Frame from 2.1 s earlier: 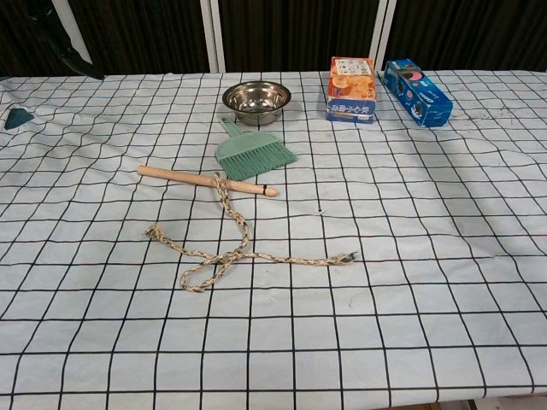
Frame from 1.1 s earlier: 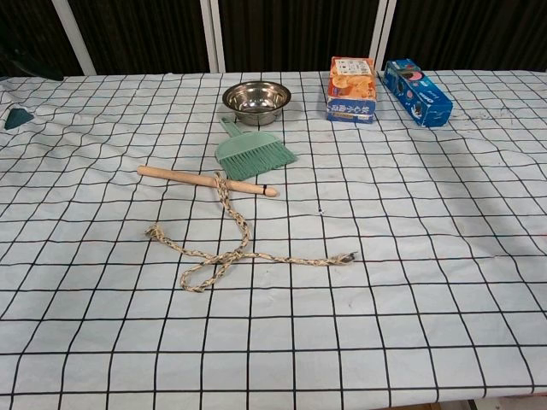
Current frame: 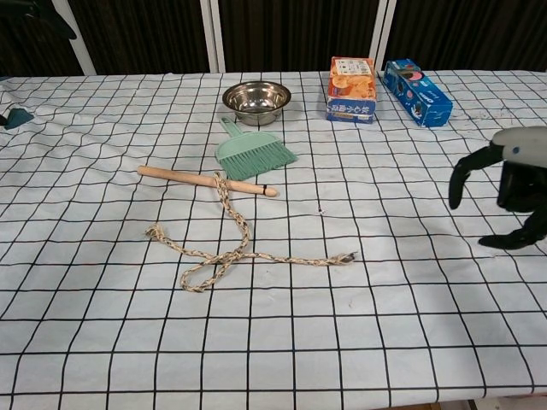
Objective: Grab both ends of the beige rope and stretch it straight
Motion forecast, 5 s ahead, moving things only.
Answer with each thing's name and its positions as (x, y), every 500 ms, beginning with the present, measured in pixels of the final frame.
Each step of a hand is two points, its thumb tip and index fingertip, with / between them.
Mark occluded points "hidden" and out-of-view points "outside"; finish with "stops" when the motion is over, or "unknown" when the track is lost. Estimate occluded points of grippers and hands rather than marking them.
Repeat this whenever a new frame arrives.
left robot hand: (7, 123)/(75, 38) (15, 128)/(81, 45) (21, 130)/(86, 48) (21, 131)/(88, 51) (22, 132)/(89, 54) (22, 134)/(90, 57) (23, 134)/(90, 58) (38, 143)/(103, 80) (89, 154)/(142, 117) (126, 173)/(163, 153) (138, 199)/(164, 184)
right robot hand: (479, 242)/(453, 208) (388, 259)/(374, 233) (349, 256)/(343, 234) (341, 261)/(338, 244) (337, 266)/(336, 252) (333, 267)/(336, 256) (333, 263)/(337, 256) (334, 262)/(338, 255) (339, 263)/(343, 257) stops

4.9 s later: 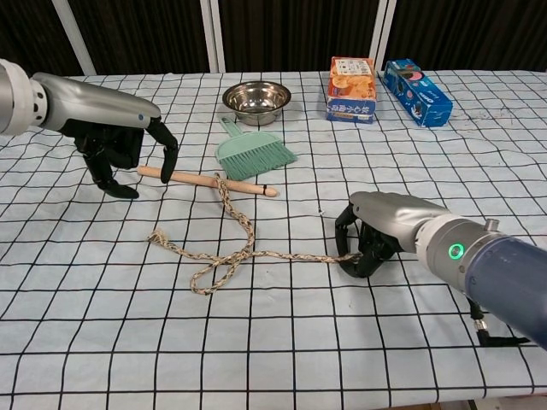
beige braided rope: (243, 245) (249, 244) (250, 244) (253, 243) (255, 242) (255, 241) (257, 240) (259, 239) (262, 237) stops
left robot hand: (138, 196)/(164, 182) (132, 218)/(164, 197) (143, 231)/(169, 215) (139, 232)/(161, 219) (141, 240)/(169, 219) (150, 247)/(179, 224) (157, 248)/(182, 229) (167, 249)/(184, 235) (174, 256)/(187, 243) (178, 254)/(184, 244) (179, 247)/(180, 240)
right robot hand: (339, 263)/(344, 256) (346, 254)/(350, 247) (347, 252)/(350, 245) (350, 245)/(354, 238) (351, 238)/(355, 231) (350, 233)/(354, 226) (351, 227)/(356, 221) (352, 222)/(356, 215) (355, 218)/(359, 211) (357, 216)/(362, 209) (360, 215)/(364, 207)

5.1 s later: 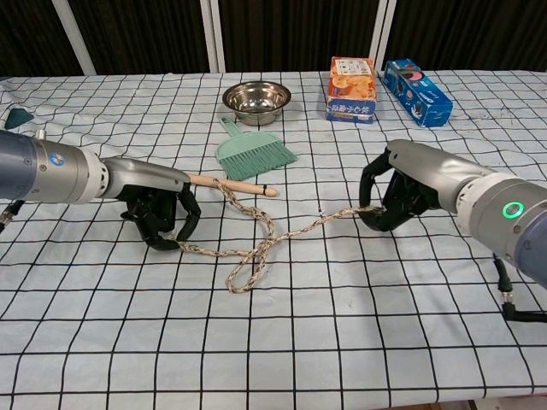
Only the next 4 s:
beige braided rope: (262, 233) (260, 221) (275, 194) (295, 155) (290, 152) (286, 185) (288, 213) (291, 218) (291, 218)
left robot hand: (179, 246)/(179, 240) (173, 229)/(172, 223) (146, 197)/(147, 191) (72, 147)/(72, 140) (6, 136)/(6, 129) (6, 172)/(6, 165) (20, 205)/(28, 194) (10, 172)/(34, 133) outside
right robot hand: (360, 214)/(364, 207) (365, 206)/(369, 199) (395, 188)/(400, 181) (437, 166)/(442, 159) outside outside outside outside outside

